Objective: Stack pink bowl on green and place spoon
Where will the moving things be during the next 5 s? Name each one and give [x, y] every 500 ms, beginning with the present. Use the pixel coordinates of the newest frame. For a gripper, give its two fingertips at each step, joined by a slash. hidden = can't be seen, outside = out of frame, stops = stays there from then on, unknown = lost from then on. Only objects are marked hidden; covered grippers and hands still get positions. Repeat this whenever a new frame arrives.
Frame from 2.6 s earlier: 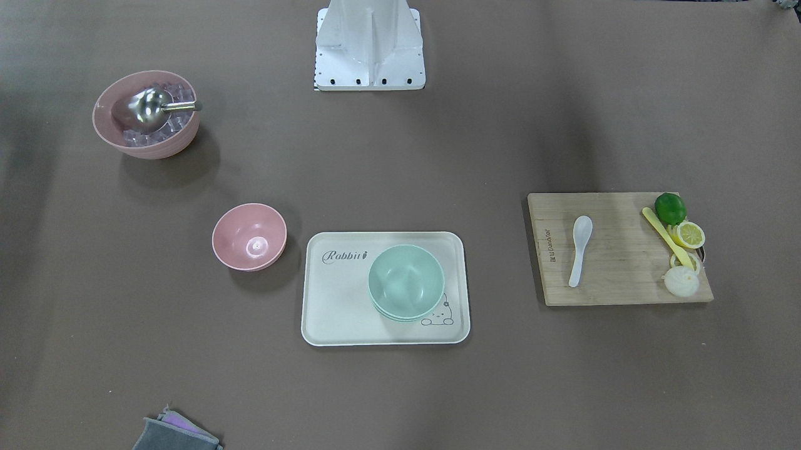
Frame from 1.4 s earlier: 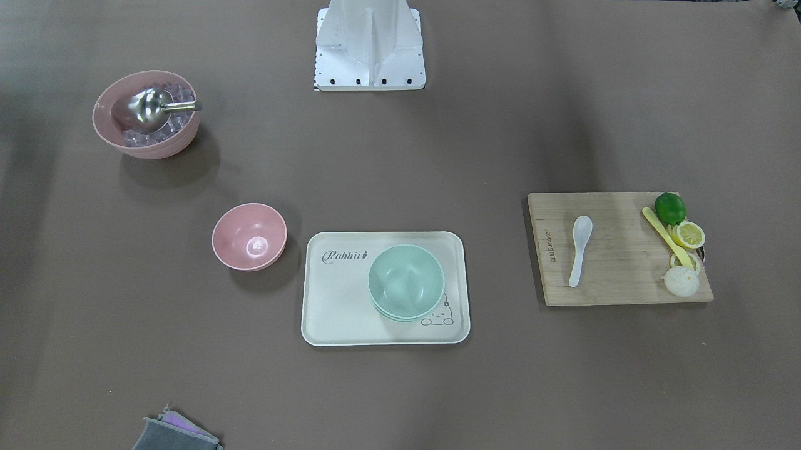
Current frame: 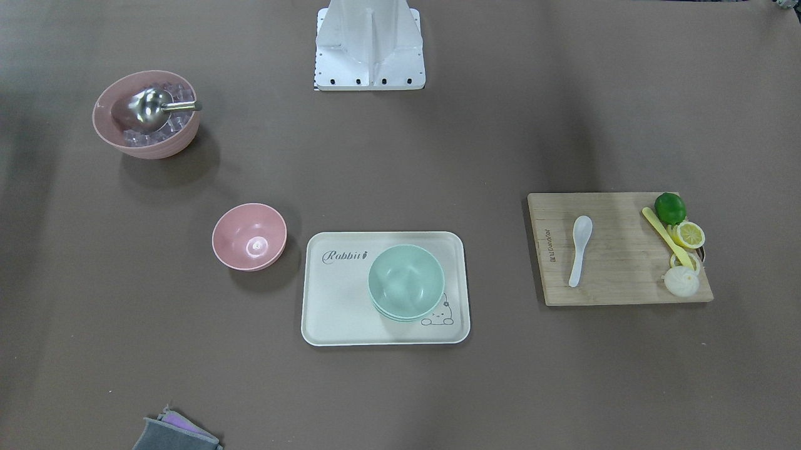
robot's left gripper: outside outside outside outside/[777, 220] [725, 245]/[675, 231] [670, 252]/[623, 237] [650, 256]/[604, 240] [649, 257]/[603, 241] [620, 259]/[575, 242] [596, 260]/[552, 244] [603, 268]/[560, 254]
robot's right gripper: outside outside outside [100, 246]/[51, 262] [212, 235]/[166, 250] [248, 223]/[207, 238] [237, 241]/[214, 251] [218, 248]/[216, 249] [220, 251]/[218, 251] [230, 254]/[228, 254] [240, 254]/[238, 254]

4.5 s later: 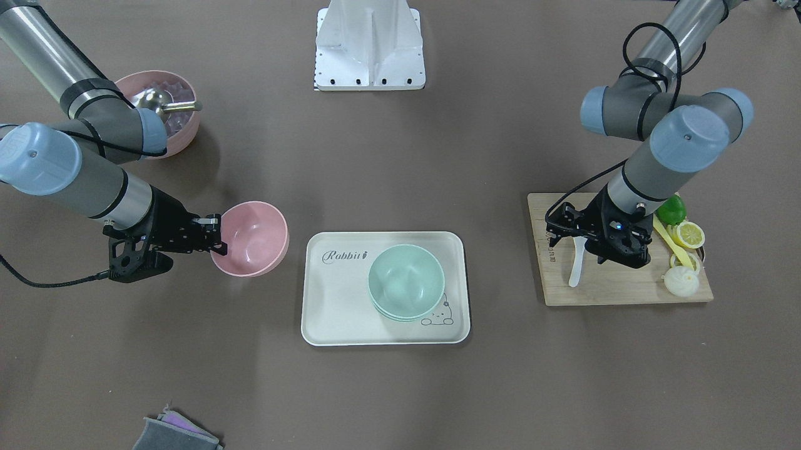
small pink bowl: [249, 239] [264, 239] [279, 239] [287, 239] [293, 239] [325, 250] [359, 262] [393, 275] [399, 272] [401, 268] [404, 263]
white spoon: [581, 248] [581, 248] [581, 248] [581, 247] [582, 246] [589, 247] [597, 247] [605, 247] stops
robot's left gripper: [596, 260]/[553, 244] [603, 269]/[560, 254] [596, 271]/[557, 258] [581, 268]/[551, 256] [575, 261]/[572, 260] [592, 259]/[589, 258] [601, 262]/[598, 261] stops
robot's right gripper: [230, 254]/[229, 254] [240, 254]/[238, 254] [257, 255]/[255, 256] [267, 257]/[264, 258] [271, 256]/[269, 257] [277, 255]/[275, 255] [330, 268]/[327, 268] [371, 287]/[369, 287] [378, 286]/[376, 286] [380, 282]/[378, 282] [378, 273]/[376, 273]

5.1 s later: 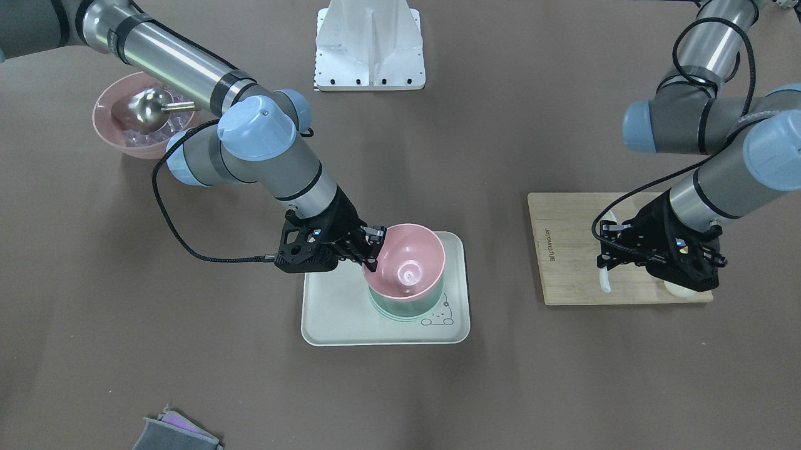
small pink bowl: [404, 262] [405, 265] [405, 267] [405, 269] [407, 274] stops
white spoon: [607, 249] [607, 249] [608, 250] [608, 250] [608, 251] [603, 252] [548, 259] [464, 282] [424, 293] [417, 294] [410, 295]
robot's left gripper: [602, 265]/[599, 264] [603, 265]/[600, 264] [603, 265]/[600, 264] [604, 266]/[601, 265] [604, 267]/[601, 265] [601, 268]/[598, 267] [557, 276]/[553, 275] [463, 304]/[459, 303] [408, 308]/[405, 307] [411, 307]/[403, 305] [438, 302]/[388, 291]
robot's right gripper: [378, 272]/[376, 272] [379, 269]/[377, 269] [379, 270]/[377, 270] [380, 274]/[376, 274] [386, 279]/[372, 279] [386, 283]/[367, 283] [358, 277]/[311, 276] [265, 267]/[220, 271] [249, 267]/[203, 272] [249, 268]/[203, 273] [237, 271]/[191, 276]

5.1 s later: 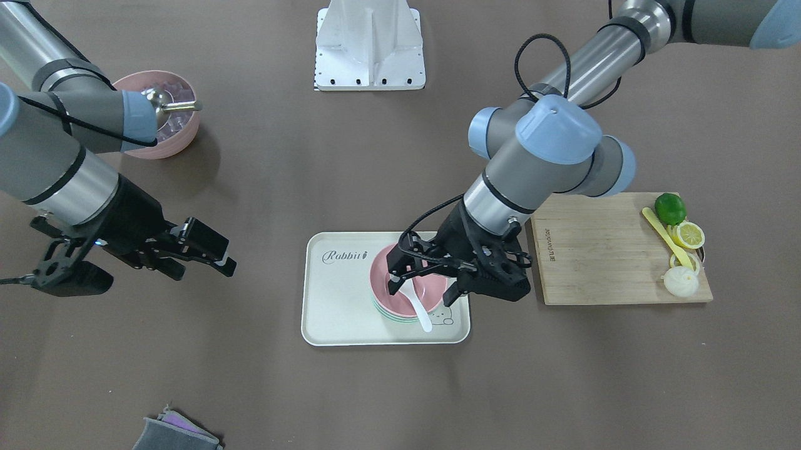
robot's left gripper: [447, 303]/[396, 292] [645, 333]/[589, 316] outside/[743, 313] outside/[797, 309] outside/[798, 275] outside outside outside stops
robot's right gripper: [229, 273]/[183, 277] [90, 285]/[39, 295] outside outside outside outside outside outside outside stops

